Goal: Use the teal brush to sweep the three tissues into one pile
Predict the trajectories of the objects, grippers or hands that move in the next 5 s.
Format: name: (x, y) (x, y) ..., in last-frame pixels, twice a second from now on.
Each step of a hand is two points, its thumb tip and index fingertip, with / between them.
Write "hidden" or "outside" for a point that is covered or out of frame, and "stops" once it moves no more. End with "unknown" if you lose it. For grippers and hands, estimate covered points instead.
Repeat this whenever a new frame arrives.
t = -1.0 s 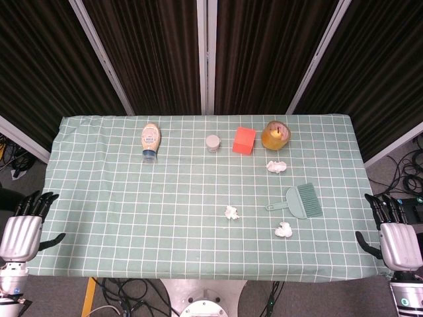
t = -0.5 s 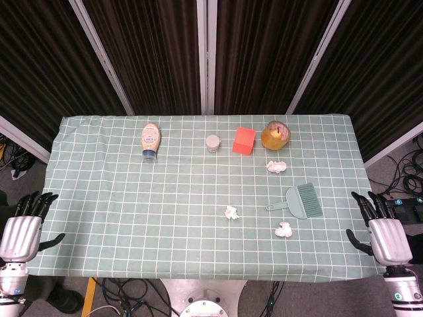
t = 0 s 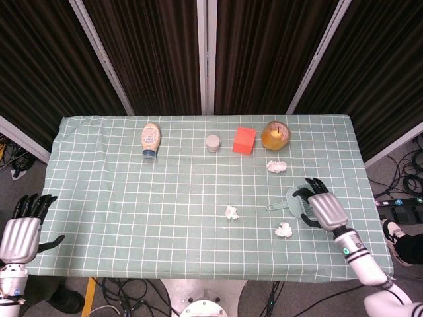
teal brush: (299, 201) (299, 201) (299, 201) (301, 199) (306, 183) (289, 169) (253, 184) (234, 195) (251, 195) (302, 217) (285, 220)
crumpled white tissue: (276, 167) (276, 167) (276, 167) (276, 167) (276, 167) (276, 167) hidden (217, 187) (219, 185) stops
crumpled white tissue: (284, 230) (284, 230) (284, 230) (284, 230) (284, 230) (284, 230) (284, 230) (284, 230) (284, 230) (284, 230) (274, 227)
right robot hand: (302, 215)/(293, 195) (280, 211)/(272, 197) (278, 213)/(272, 202) (278, 211)/(274, 202) (288, 191)/(284, 182) (274, 175)/(270, 165) (242, 188)/(238, 179) (225, 200)/(220, 191) (243, 201)/(239, 191) (291, 217)/(291, 207) (273, 220)/(274, 210)

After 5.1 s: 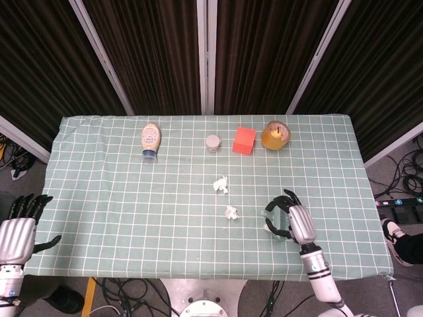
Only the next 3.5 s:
teal brush: (278, 220) (239, 200) (233, 190) (226, 183) (219, 181) (214, 194) (245, 192) (286, 192)
crumpled white tissue: (221, 185) (221, 185) (221, 185) hidden (218, 190) (211, 201) stops
crumpled white tissue: (231, 213) (229, 213) (214, 212) (214, 212) (214, 213) (213, 215) stops
crumpled white tissue: (272, 226) (237, 209) (227, 207) (227, 207) (227, 209) (226, 212) stops
right robot hand: (266, 220)/(267, 210) (229, 200)/(228, 191) (223, 191)/(221, 181) (214, 186)/(210, 176) (207, 184)/(201, 175) (204, 197)/(198, 188) (233, 196)/(228, 188) (273, 199)/(268, 192)

